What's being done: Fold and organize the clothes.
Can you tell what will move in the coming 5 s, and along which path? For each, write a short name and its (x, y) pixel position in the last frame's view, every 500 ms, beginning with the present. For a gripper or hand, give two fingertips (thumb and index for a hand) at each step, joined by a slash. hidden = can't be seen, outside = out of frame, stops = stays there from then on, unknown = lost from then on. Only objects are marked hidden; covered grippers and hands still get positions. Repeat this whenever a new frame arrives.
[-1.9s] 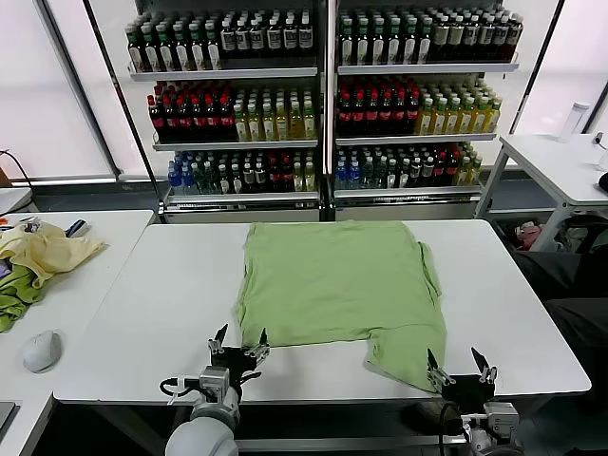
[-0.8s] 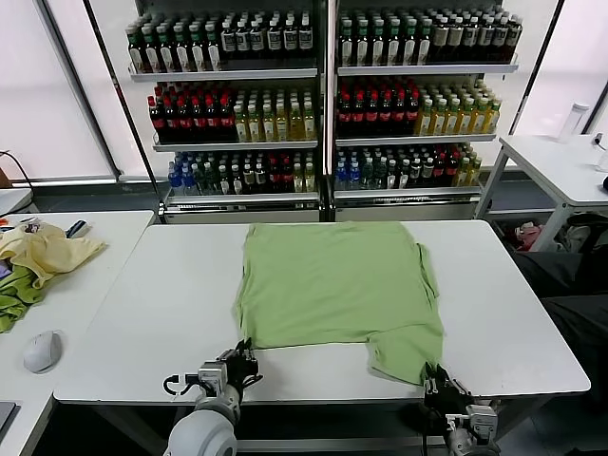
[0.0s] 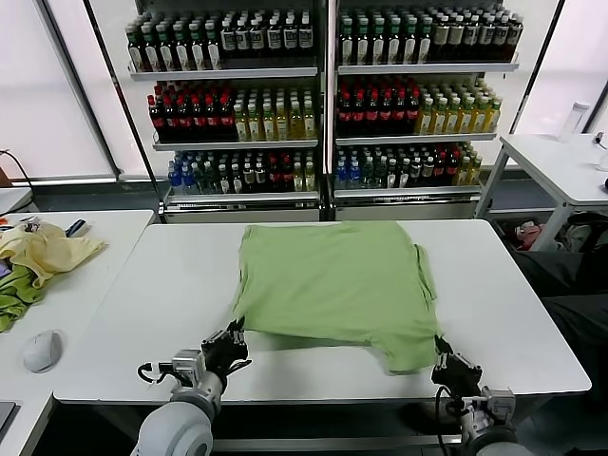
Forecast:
light green shirt: (340, 284) (337, 272) (335, 266) (333, 264) (332, 263) (332, 263) (332, 264) (334, 271) (334, 295) (334, 312) (334, 313)
robot's left gripper: (242, 316)/(245, 316) (249, 292)/(252, 292) (251, 277)/(253, 278) (244, 279)/(253, 283) (220, 280)/(249, 291) (230, 288)/(258, 296) (247, 297)/(256, 299) (247, 308)/(249, 308) (240, 338)/(243, 339) (226, 349)/(239, 354) (208, 323)/(243, 334)
robot's right gripper: (438, 326)/(435, 326) (442, 288)/(439, 288) (438, 266)/(435, 266) (425, 267)/(417, 268) (444, 281)/(415, 284) (435, 296)/(410, 296) (423, 297)/(418, 297) (428, 306)/(425, 306) (433, 333)/(429, 333) (449, 340)/(431, 344) (460, 298)/(421, 305)

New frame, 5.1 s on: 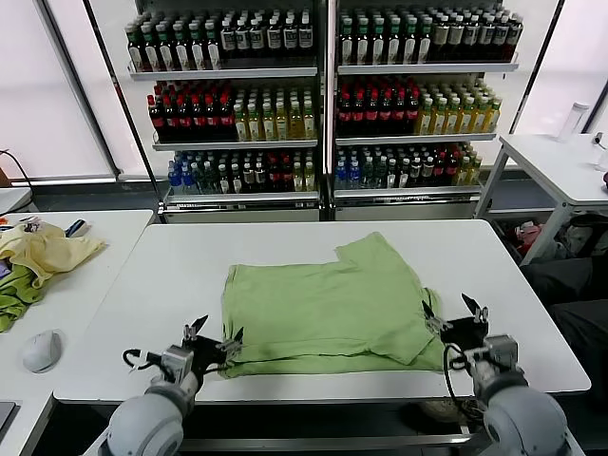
light green shirt: (334, 313) (334, 313) (334, 313) (334, 313) (333, 313) (333, 313) (331, 307) (331, 311) (334, 327) (333, 331) (331, 331)
human hand: outside (602, 155)/(579, 174) (591, 148)/(569, 182) (587, 153)/(569, 193) (582, 158)/(568, 199) (604, 136)/(585, 177) outside outside outside outside outside
robot's left gripper: (208, 314)/(245, 326) (221, 272)/(254, 280) (224, 262)/(255, 269) (229, 267)/(255, 272) (238, 277)/(246, 278) (243, 274)/(244, 274) (237, 258)/(239, 259) (237, 269)/(239, 269) (241, 303)/(242, 303) (240, 312)/(246, 313) (212, 308)/(240, 310)
robot's right gripper: (455, 287)/(417, 294) (427, 246)/(394, 251) (413, 237)/(382, 240) (394, 249)/(371, 251) (380, 258)/(374, 259) (378, 252)/(376, 253) (389, 237)/(386, 237) (401, 251)/(399, 251) (411, 286)/(409, 286) (411, 305)/(402, 306) (423, 309)/(392, 312)

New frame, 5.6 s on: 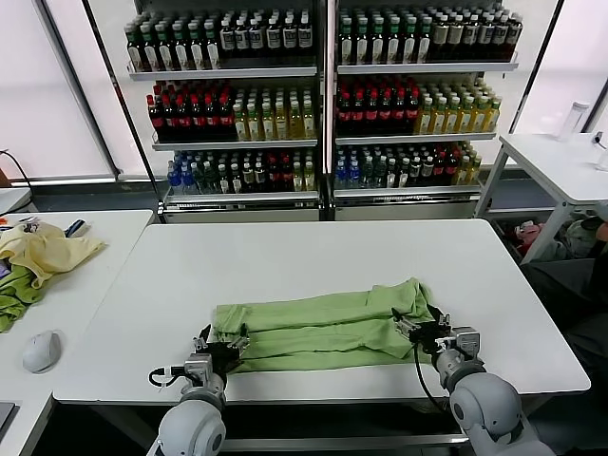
light green shirt: (329, 332) (322, 330) (286, 326) (242, 320) (257, 318) (274, 318) (280, 319) (281, 321) (281, 321) (281, 321) (269, 319)
human hand: outside (605, 190)/(582, 224) (589, 157)/(558, 197) (596, 132)/(571, 174) outside outside outside outside outside outside (594, 179)/(591, 213)
robot's left gripper: (211, 327)/(245, 326) (219, 331)/(232, 330) (185, 319)/(188, 319) (140, 284)/(144, 284) (218, 275)/(220, 274) (274, 286)/(277, 285) (298, 288)/(307, 285) (283, 279)/(309, 272) (223, 299)/(257, 295) (221, 313)/(255, 313) (234, 317)/(248, 315)
robot's right gripper: (426, 310)/(391, 314) (423, 308)/(388, 312) (423, 303)/(388, 307) (422, 299)/(387, 304) (424, 297)/(389, 303) (421, 296)/(386, 302) (418, 298)/(384, 303) (415, 298)/(381, 304) (413, 297)/(378, 303) (415, 296)/(380, 301) (417, 293)/(382, 299)

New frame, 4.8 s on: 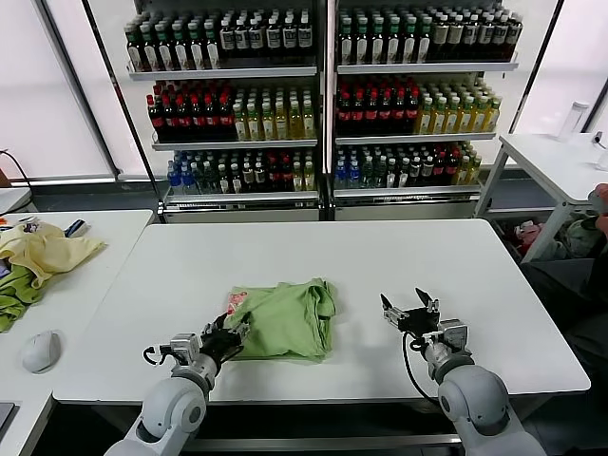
light green shirt: (281, 321) (250, 316) (219, 310) (182, 301) (189, 289) (247, 297) (271, 303) (271, 303) (273, 302) (293, 297) (324, 289)
human hand: (599, 187)/(597, 222) (586, 167)/(583, 200) (572, 146)/(569, 178) (561, 130)/(559, 160) outside outside outside outside outside outside outside
robot's left gripper: (229, 315)/(252, 314) (240, 317)/(244, 316) (219, 303)/(221, 302) (142, 271)/(144, 269) (185, 256)/(187, 254) (290, 268)/(294, 267) (312, 264)/(338, 264) (249, 262)/(285, 260) (194, 274)/(231, 269) (184, 279)/(222, 274) (190, 279)/(228, 276)
robot's right gripper: (416, 293)/(381, 300) (417, 292)/(382, 298) (418, 290)/(383, 296) (416, 288)/(381, 293) (417, 288)/(381, 294) (422, 287)/(387, 293) (417, 282)/(382, 288) (379, 284)/(345, 288) (339, 293)/(306, 296) (331, 297)/(315, 299) (363, 282)/(360, 283)

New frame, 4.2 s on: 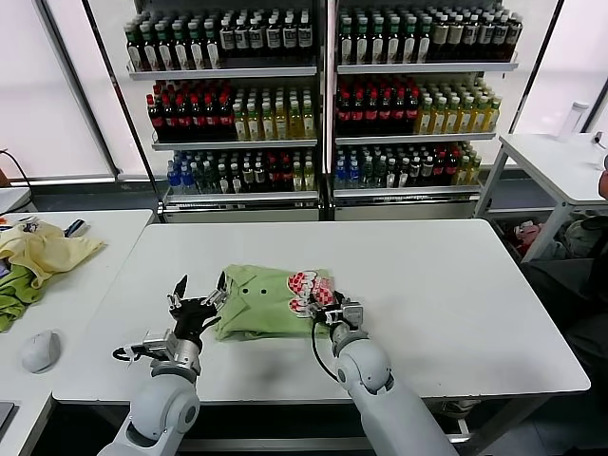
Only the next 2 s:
light green shirt: (274, 302) (305, 294) (332, 288) (341, 288) (341, 288)
robot's left gripper: (187, 278)/(225, 273) (185, 279)/(223, 275) (196, 281)/(234, 279) (211, 283)/(251, 283) (213, 291)/(254, 292)
robot's right gripper: (335, 297)/(309, 300) (336, 293)/(328, 295) (382, 269)/(373, 271) (427, 258)/(396, 265) (458, 270)/(417, 277)

